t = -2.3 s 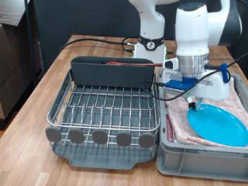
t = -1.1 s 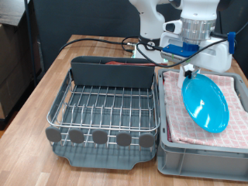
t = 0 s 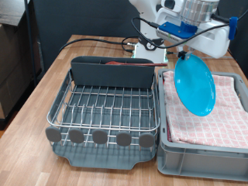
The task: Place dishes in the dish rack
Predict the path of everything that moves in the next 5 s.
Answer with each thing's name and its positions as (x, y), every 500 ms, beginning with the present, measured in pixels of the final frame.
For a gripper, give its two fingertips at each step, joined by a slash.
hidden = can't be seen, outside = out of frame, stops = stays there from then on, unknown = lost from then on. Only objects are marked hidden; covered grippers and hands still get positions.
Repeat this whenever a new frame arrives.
blue plate: (195, 85) (168, 71) (141, 58) (117, 50) (99, 51) (86, 53) (81, 54) (72, 56) (70, 64) (72, 75) (72, 84)
gripper: (181, 58)/(182, 58) (151, 41)/(152, 41) (117, 21)/(118, 22) (111, 20)/(112, 20) (90, 20)/(91, 20) (78, 22)/(79, 22) (74, 24)/(74, 24) (64, 25)/(65, 26) (64, 35)/(64, 36) (67, 48)/(67, 48) (67, 60)/(68, 60)

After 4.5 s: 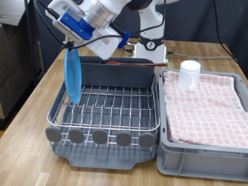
blue plate: (72, 75) (72, 84) (73, 91) (73, 94) (71, 96) stops
gripper: (67, 48)/(67, 48) (67, 60)/(68, 60) (67, 65)/(68, 66) (69, 68)/(70, 68) (67, 66)/(73, 71) (63, 60)/(85, 74) (67, 47)/(93, 62) (72, 32)/(100, 45) (79, 32)/(107, 45) (103, 29)/(132, 38) (119, 27)/(148, 36)

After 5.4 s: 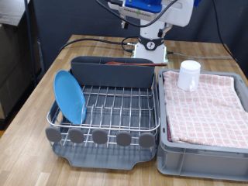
gripper: (127, 29)/(157, 36) (153, 23)/(183, 29) (156, 23)/(186, 29) (166, 24)/(196, 28) (181, 20)/(212, 23) (198, 18)/(229, 21) (200, 19)/(231, 22) (199, 30)/(228, 33) (196, 48)/(224, 49) (194, 54)/(222, 56) (192, 66)/(219, 68)

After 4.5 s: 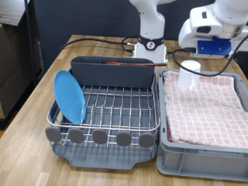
white mug: (189, 76) (189, 76) (189, 76) (189, 76) (189, 76) (189, 76) hidden hidden (191, 72) (196, 63) (197, 62)
gripper: (194, 54)/(222, 56) (192, 66)/(219, 68) (190, 73)/(215, 74) (187, 77)/(212, 78) (187, 81)/(211, 81) (187, 83)/(211, 83) (195, 84)/(202, 84) (198, 84)/(200, 84) (200, 79)/(202, 79) (202, 70)/(204, 70) (203, 65)/(205, 65)

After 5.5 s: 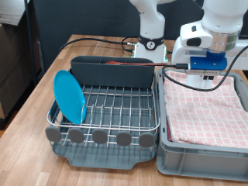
white mug: (200, 75) (194, 81) (181, 85) (168, 91) (160, 107) (157, 117) (154, 123) (150, 128) (149, 132) (149, 134) (148, 136)
gripper: (205, 78)/(208, 78) (198, 82)/(201, 83) (189, 83)/(192, 83) (170, 90)/(173, 90) (164, 108)/(167, 108) (161, 117)/(164, 117) (155, 124)/(158, 125) (152, 129)/(155, 129) (153, 133)/(156, 134) (152, 135)/(155, 135) (150, 137)/(153, 138)

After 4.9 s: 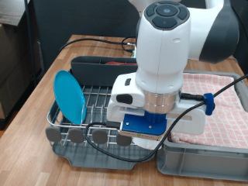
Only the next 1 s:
white mug: (148, 136) (147, 138) (146, 152)
gripper: (151, 137)/(154, 137) (149, 140)/(152, 140) (143, 138)/(162, 140)

